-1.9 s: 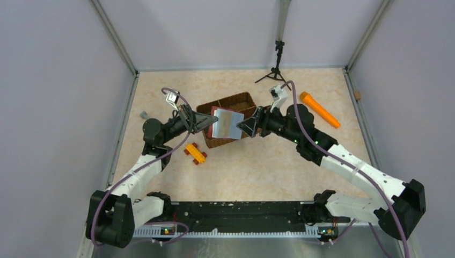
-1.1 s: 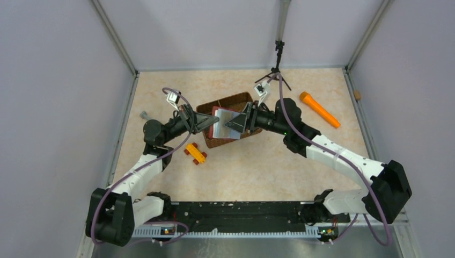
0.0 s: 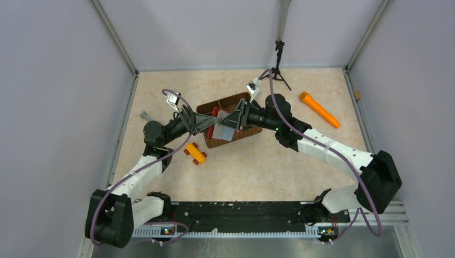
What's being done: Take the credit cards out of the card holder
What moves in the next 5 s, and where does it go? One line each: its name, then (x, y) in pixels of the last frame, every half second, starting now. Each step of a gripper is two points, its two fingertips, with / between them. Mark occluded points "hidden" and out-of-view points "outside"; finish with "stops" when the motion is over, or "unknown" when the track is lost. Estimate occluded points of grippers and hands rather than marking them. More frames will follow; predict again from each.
red card holder: (223, 125) (223, 126) (224, 130) (226, 133) (226, 134) (225, 134) (224, 132) (226, 125) (228, 122) stops
gold credit card with dark stripe: (220, 126) (221, 128) (223, 132) (225, 134) (226, 135) (224, 135) (223, 133) (224, 126) (226, 122) stops
robot's left gripper: (219, 120)/(218, 118) (218, 119)/(218, 119) (220, 124)/(220, 124) (221, 127)/(221, 127) (220, 128)/(220, 128) (219, 128)/(219, 128) (217, 127)/(217, 127) (217, 118)/(217, 118) (217, 115)/(217, 115) stops
robot's right gripper: (220, 123)/(222, 122) (219, 123)/(222, 123) (222, 128)/(227, 127) (233, 127)/(240, 126) (238, 126)/(245, 126) (242, 124)/(249, 124) (245, 124)/(253, 123) (238, 128)/(242, 127) (235, 127)/(236, 127) stops

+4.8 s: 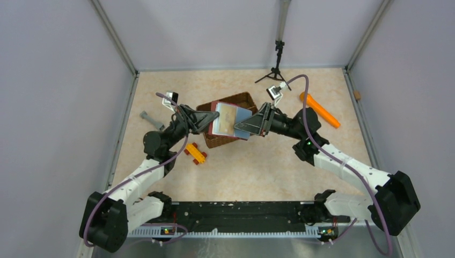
red card holder: (230, 120) (230, 121) (230, 121) (234, 123) (235, 123) (234, 117) (238, 114) (243, 111) (247, 110) stops
gold credit card with dark stripe: (227, 120) (230, 121) (232, 122) (243, 126) (244, 125) (245, 119) (249, 115) (254, 112) (259, 110) (262, 111) (257, 111)
robot's left gripper: (218, 112)/(218, 112) (222, 115)/(222, 115) (223, 116)/(223, 116) (223, 117)/(223, 117) (223, 116)/(223, 116) (221, 111)/(221, 111) (227, 107)/(227, 107) (233, 105)/(233, 105) (235, 104)/(235, 104) (235, 104)/(235, 104) (232, 111)/(234, 109)
robot's right gripper: (235, 125)/(235, 125) (234, 127)/(234, 127) (234, 126)/(236, 126) (240, 125)/(243, 125) (254, 123)/(263, 123) (260, 125)/(264, 128) (262, 118)/(263, 122) (258, 121)/(258, 125) (266, 119)/(259, 121) (268, 116)/(267, 116) (264, 116)/(264, 117)

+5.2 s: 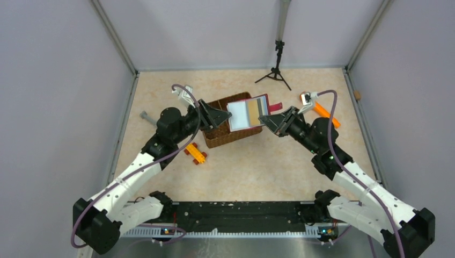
red card holder: (249, 113) (247, 117) (245, 117) (243, 115) (240, 113) (238, 113) stops
gold credit card with dark stripe: (255, 112) (253, 116) (250, 116) (248, 113) (246, 110) (243, 110) (243, 110) (243, 110) (243, 110) (242, 111) (240, 113)
robot's left gripper: (224, 115)/(230, 113) (238, 118)/(240, 117) (247, 118)/(249, 117) (243, 118)/(245, 117) (244, 113)/(244, 113) (241, 113)/(241, 113) stops
robot's right gripper: (261, 117)/(262, 117) (259, 119)/(260, 119) (256, 120)/(256, 120) (255, 118)/(255, 118) (254, 115)/(254, 116) (254, 113)/(255, 114) (256, 114)/(256, 114) (254, 115)/(254, 115) (255, 113)/(255, 113) (254, 114)/(254, 114) (251, 115)/(251, 116)

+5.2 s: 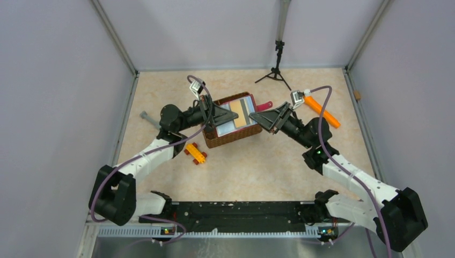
red card holder: (236, 115) (236, 116) (236, 117) (236, 117) (236, 115) (255, 115) (283, 114) (309, 113) (315, 113) (314, 113) (298, 116)
gold credit card with dark stripe: (240, 113) (239, 114) (238, 114) (238, 114) (233, 115) (231, 117) (233, 112) hidden hidden (240, 125) (240, 125)
robot's left gripper: (238, 114)/(238, 114) (237, 116)/(237, 116) (237, 117)/(237, 117) (234, 117)/(234, 117) (230, 117)/(230, 117) (226, 120)/(226, 120) (221, 107)/(221, 107) (230, 110)/(230, 110) (238, 112)/(238, 112) (237, 117)/(238, 117) (231, 110)/(245, 123)
robot's right gripper: (251, 114)/(251, 115) (251, 115)/(251, 115) (251, 116)/(251, 116) (251, 115)/(251, 115) (252, 114)/(252, 114) (265, 114)/(265, 114) (300, 115)/(300, 115) (318, 117)/(318, 117) (321, 118)/(321, 118) (321, 118)/(321, 118) (305, 121)/(305, 121)

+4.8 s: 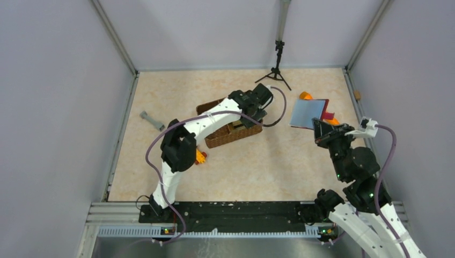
red card holder: (309, 114) (274, 120) (256, 118) (251, 122) (254, 125) (264, 140) (273, 151) (272, 151) (272, 150) (270, 148) (265, 143)
robot's left gripper: (235, 111)/(245, 123) (220, 115)/(235, 118) (234, 119)/(237, 118) (243, 123)/(243, 123) (246, 128)/(246, 128) (241, 138)/(242, 138) (235, 140)/(237, 140) (232, 141)/(234, 141) (230, 140)/(232, 140) (228, 139)/(231, 139) (208, 127)/(211, 127)
robot's right gripper: (316, 119)/(316, 119) (285, 124)/(285, 124) (272, 119)/(272, 119) (260, 123)/(260, 123) (255, 126)/(255, 126) (276, 135)/(276, 135) (271, 149)/(283, 148) (259, 151)/(272, 148) (288, 133)/(288, 133) (278, 150)/(278, 150) (276, 142)/(276, 142)

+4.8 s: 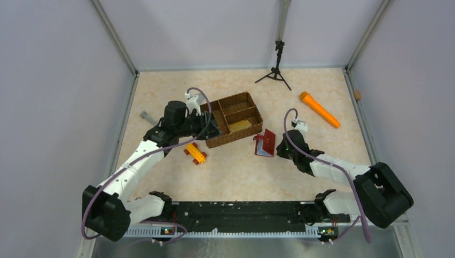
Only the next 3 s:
robot's left gripper: (218, 133)/(221, 133) (192, 126)/(197, 125) (170, 132)/(187, 126) (161, 129)/(180, 124) (158, 129)/(177, 125) (155, 124)/(174, 120) (155, 124)/(174, 121)
robot's right gripper: (278, 148)/(278, 148) (268, 140)/(268, 140) (273, 131)/(273, 131) (297, 115)/(315, 122) (311, 126)/(330, 131) stops

